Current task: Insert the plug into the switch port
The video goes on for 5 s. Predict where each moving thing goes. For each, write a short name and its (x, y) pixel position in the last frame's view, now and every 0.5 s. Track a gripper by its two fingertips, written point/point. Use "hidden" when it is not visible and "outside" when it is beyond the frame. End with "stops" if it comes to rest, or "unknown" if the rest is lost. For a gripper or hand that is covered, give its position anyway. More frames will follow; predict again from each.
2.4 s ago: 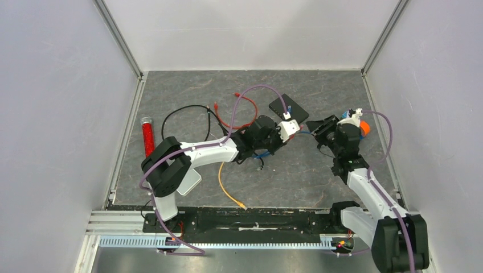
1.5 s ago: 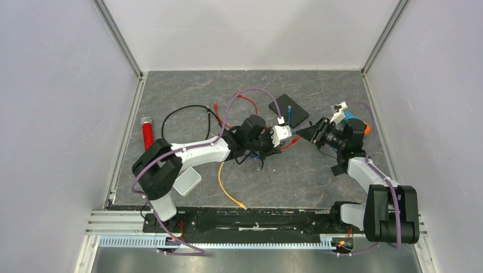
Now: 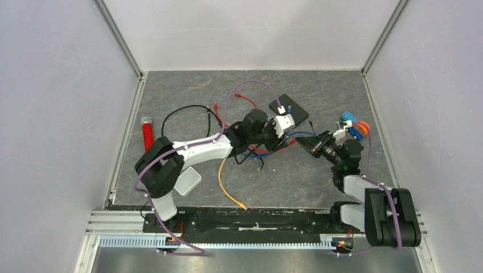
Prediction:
red ethernet cable: (249, 127) (249, 127) (249, 126) (247, 123) (237, 117) (239, 117) (243, 119) (246, 119) stops
robot's left gripper: (285, 138)/(288, 144) (289, 140)/(292, 146) (292, 142)/(293, 144) (289, 139)/(289, 139) (257, 120)/(257, 120) (260, 128)/(260, 128) (273, 124)/(273, 124) (278, 125)/(278, 125) (276, 127)/(276, 127) stops
robot's right gripper: (296, 138)/(296, 138) (297, 138)/(297, 138) (297, 138)/(297, 138) (296, 132)/(298, 135) (298, 113)/(304, 116) (286, 106)/(294, 107) (301, 116)/(305, 117) (304, 117)/(317, 119) (293, 95)/(303, 95) (287, 107)/(293, 105) (286, 109)/(291, 106)

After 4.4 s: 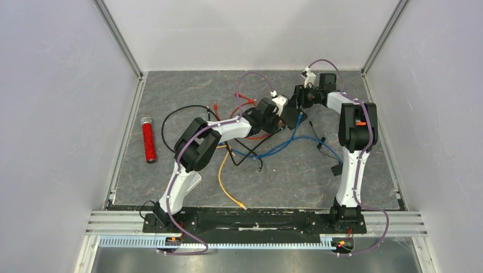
black network switch: (291, 112) (291, 115) (292, 116) (295, 119) (297, 121) (298, 122) (299, 122) (300, 122) (300, 122) (301, 122) (301, 117)
black cable with teal-banded plugs: (220, 138) (220, 139) (221, 140) (221, 141) (222, 142) (225, 145) (226, 146) (226, 146) (226, 146) (226, 146) (230, 144)
robot's left gripper: (277, 127)/(277, 127) (277, 129)/(277, 129) (277, 131)/(277, 131) (279, 133)/(279, 133) (280, 135)/(280, 135) (283, 135)/(283, 135) (283, 135)/(284, 136) (277, 137)/(281, 140) (283, 137)/(283, 137) (285, 136)/(285, 136) (287, 126)/(292, 129)
robot's right gripper: (287, 106)/(293, 105) (287, 109)/(291, 106) (286, 111)/(290, 108) (287, 114)/(290, 112) (288, 116)/(292, 114) (290, 117)/(293, 115) (293, 115)/(297, 115) (299, 112)/(305, 114) (299, 119)/(302, 120) (301, 119)/(304, 120) (308, 108)/(315, 111)

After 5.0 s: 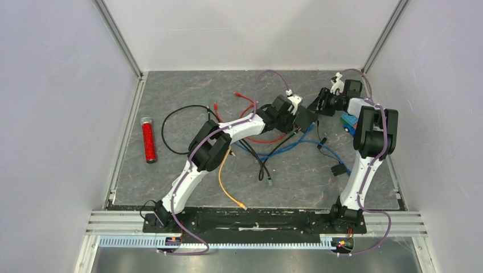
robot's left gripper: (287, 126)/(292, 129) (277, 119)/(288, 126) (257, 134)/(269, 142) (254, 135)/(266, 142) (252, 136)/(264, 143) (252, 135)/(263, 142) (258, 135)/(269, 143) (270, 122)/(281, 130) (288, 121)/(297, 130) (296, 119)/(301, 124) (299, 120)/(299, 120)
robot's right gripper: (309, 108)/(316, 111) (316, 121)/(325, 125) (311, 127)/(318, 131) (309, 126)/(315, 129) (309, 124)/(313, 127) (310, 127)/(310, 128) (310, 117)/(311, 117) (302, 101)/(303, 101) (303, 106)/(303, 106) (302, 109)/(302, 109) (302, 110)/(302, 110)

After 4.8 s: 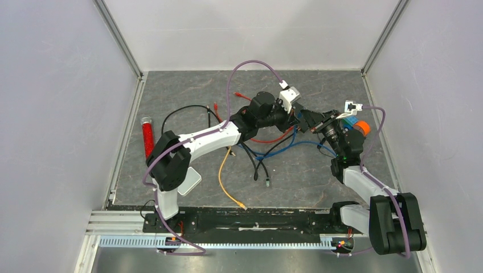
blue ethernet cable: (289, 146) (289, 146) (289, 146) (283, 149) (277, 152) stops
black cable with teal-banded plugs: (229, 143) (229, 143) (229, 143) (241, 151) (254, 160) (264, 166) (267, 166) stops
yellow ethernet cable: (223, 173) (223, 173) (223, 173) (220, 175) (217, 177) stops
robot's left gripper: (300, 121)/(300, 121) (299, 118)/(300, 120) (295, 118)/(295, 118) (261, 90)/(261, 90) (259, 102)/(259, 102) (269, 131)/(269, 131) (279, 131)/(279, 131) (281, 130)/(282, 130) stops
robot's right gripper: (302, 110)/(302, 110) (301, 110)/(302, 110) (298, 113)/(303, 114) (304, 104)/(317, 105) (311, 98)/(326, 99) (304, 100)/(315, 101) (299, 101)/(309, 101) (298, 106)/(307, 107) (298, 105)/(307, 106) (294, 108)/(301, 109) (286, 115)/(289, 115)

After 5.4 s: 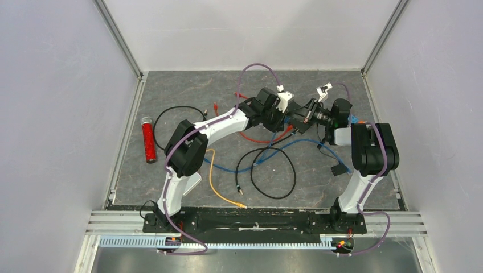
robot's left gripper: (281, 128)/(283, 129) (278, 128)/(282, 131) (279, 125)/(282, 127) (280, 125)/(282, 127) (281, 129)/(282, 130) (282, 128)/(282, 128) (279, 131)/(279, 131) (277, 131)/(277, 131) (275, 135)/(275, 135) stops
robot's right gripper: (286, 114)/(286, 114) (286, 116)/(286, 116) (286, 117)/(286, 117) (287, 117)/(287, 117) (287, 117)/(287, 117) (294, 109)/(299, 112) (305, 94)/(315, 95) (299, 104)/(307, 105) (293, 107)/(299, 107) (286, 110)/(291, 110) (285, 111)/(289, 111)

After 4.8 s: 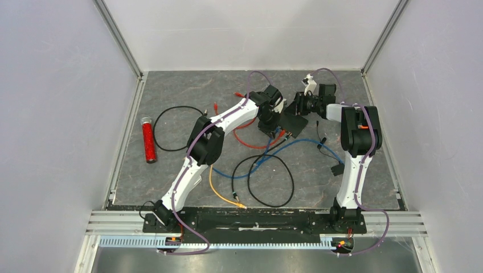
robot's right gripper: (285, 111)/(289, 111) (285, 112)/(289, 111) (285, 112)/(289, 111) (286, 113)/(290, 113) (287, 113)/(291, 113) (290, 116)/(293, 117) (292, 117)/(295, 119) stops

